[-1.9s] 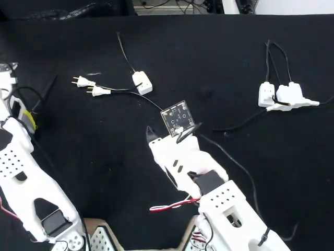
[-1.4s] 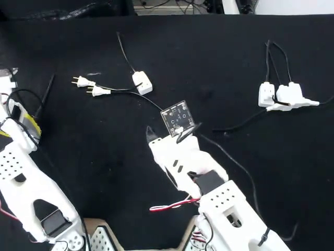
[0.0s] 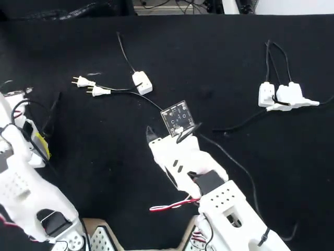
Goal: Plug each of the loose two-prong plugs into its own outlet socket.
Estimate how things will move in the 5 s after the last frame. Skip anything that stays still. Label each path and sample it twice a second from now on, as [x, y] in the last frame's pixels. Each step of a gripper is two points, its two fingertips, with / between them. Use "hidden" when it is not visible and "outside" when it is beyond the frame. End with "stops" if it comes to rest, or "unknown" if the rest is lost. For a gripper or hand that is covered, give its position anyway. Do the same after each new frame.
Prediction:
white outlet socket with black cord: [37, 155] [55, 158] [103, 158] [104, 156] [110, 157] [128, 156] [137, 154] [137, 154] [132, 158] [127, 162] [126, 165]
left gripper: [27, 159]/[50, 158] [46, 161]/[68, 158] [93, 157]/[113, 159] [81, 152]/[98, 151] [86, 159]/[100, 158] [109, 164]/[122, 166] [115, 147]/[133, 148] [105, 117]/[133, 116] [100, 126]/[120, 125] [94, 135]/[108, 135] [85, 146]/[96, 145]

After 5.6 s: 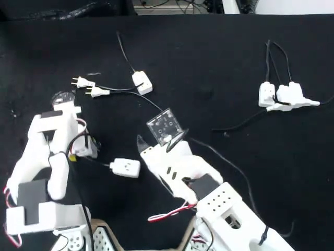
white outlet socket with black cord: [126, 168] [124, 178] [124, 178] [126, 172] [127, 165] [128, 161] stops
left gripper: [74, 158]/[81, 157] [64, 161]/[86, 158] [83, 186]/[100, 190] [93, 179]/[110, 183] [102, 172]/[121, 175] [103, 157]/[123, 159] [92, 130]/[114, 129] [81, 103]/[105, 99] [87, 97]/[104, 86] [89, 96]/[103, 82] [86, 96]/[99, 85]
right gripper: [138, 135]/[153, 125] [138, 135]/[153, 125] [144, 131]/[159, 122] [156, 125]/[174, 118] [168, 119]/[189, 114] [175, 115]/[198, 112] stops

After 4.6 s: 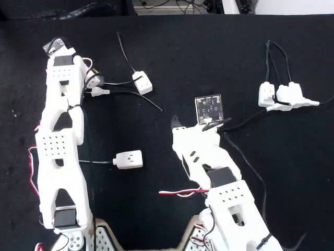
white two-prong plug with black cord: [99, 92] [94, 96] [89, 100] [87, 108] [93, 127] [100, 147] [103, 163] [95, 161] [87, 158] [85, 156] [85, 156]
left gripper: [89, 95]/[102, 81] [85, 97]/[98, 86] [82, 98]/[94, 92] [81, 103]/[92, 100] [87, 123]/[100, 120] [94, 143]/[107, 140] [97, 159]/[111, 155] [88, 157]/[104, 151] [79, 155]/[98, 148] [60, 158]/[80, 149] [48, 175]/[66, 166]
right gripper: [174, 115]/[197, 112] [174, 115]/[197, 112] [174, 115]/[197, 112] [175, 115]/[198, 112] [176, 115]/[199, 112] [177, 114]/[200, 112] [175, 115]/[198, 112] [161, 123]/[180, 116] [147, 130]/[163, 120] [123, 148]/[137, 136] [109, 165]/[125, 145]

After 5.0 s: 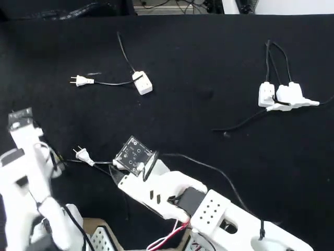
white two-prong plug with black cord: [85, 156] [85, 156] [85, 156] [85, 157] hidden hidden hidden hidden hidden [115, 126] [166, 121]
left gripper: [48, 175]/[66, 166] [56, 184]/[73, 175] [52, 196]/[67, 186] [53, 196]/[67, 187] [53, 197]/[67, 187] [53, 197]/[67, 187] [53, 197]/[67, 187] [53, 197]/[67, 187] [53, 197]/[67, 187] [53, 197]/[67, 187] [55, 169]/[72, 161]
right gripper: [109, 165]/[125, 145] [103, 160]/[120, 139] [83, 153]/[98, 137] [74, 160]/[90, 144] [72, 163]/[87, 148] [76, 162]/[88, 150] [79, 161]/[90, 152] [84, 156]/[93, 147] [88, 150]/[98, 142] [110, 130]/[120, 121] [164, 131]/[176, 125]

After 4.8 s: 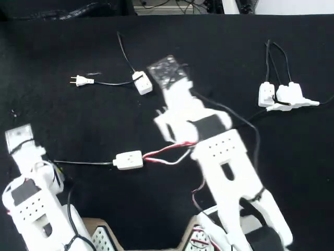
white two-prong plug with black cord: [166, 121] hidden [172, 134] [173, 141] [173, 143] [173, 143] [173, 142] stops
left gripper: [49, 182]/[64, 174] [64, 149]/[85, 142] [79, 150]/[96, 143] [88, 150]/[103, 145] [92, 150]/[107, 144] stops
right gripper: [160, 123]/[172, 117] [170, 143]/[182, 138] [168, 139]/[179, 133] [167, 144]/[179, 137] [167, 147]/[178, 140] [167, 147]/[178, 140] [167, 146]/[179, 139] stops

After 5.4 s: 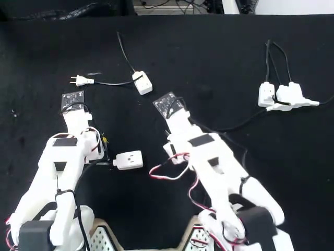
white two-prong plug with black cord: [175, 141] [174, 140] [174, 141] [174, 141] [174, 141] [176, 141] [177, 141] [174, 144] [155, 146] [128, 146] [127, 146]
left gripper: [92, 150]/[107, 144] [92, 150]/[107, 144] [92, 150]/[107, 144] [92, 150]/[107, 144] [92, 150]/[107, 144] [92, 150]/[107, 144] [92, 150]/[107, 144] [92, 150]/[107, 144] [91, 150]/[107, 144] [88, 150]/[103, 143] [83, 150]/[98, 142]
right gripper: [169, 145]/[181, 138] [169, 144]/[180, 137] [168, 144]/[180, 137] [168, 145]/[180, 138] [169, 145]/[180, 138] [170, 145]/[181, 138] [171, 145]/[183, 138] [169, 148]/[180, 141] [150, 150]/[161, 142] [124, 151]/[133, 142] [123, 151]/[132, 142]

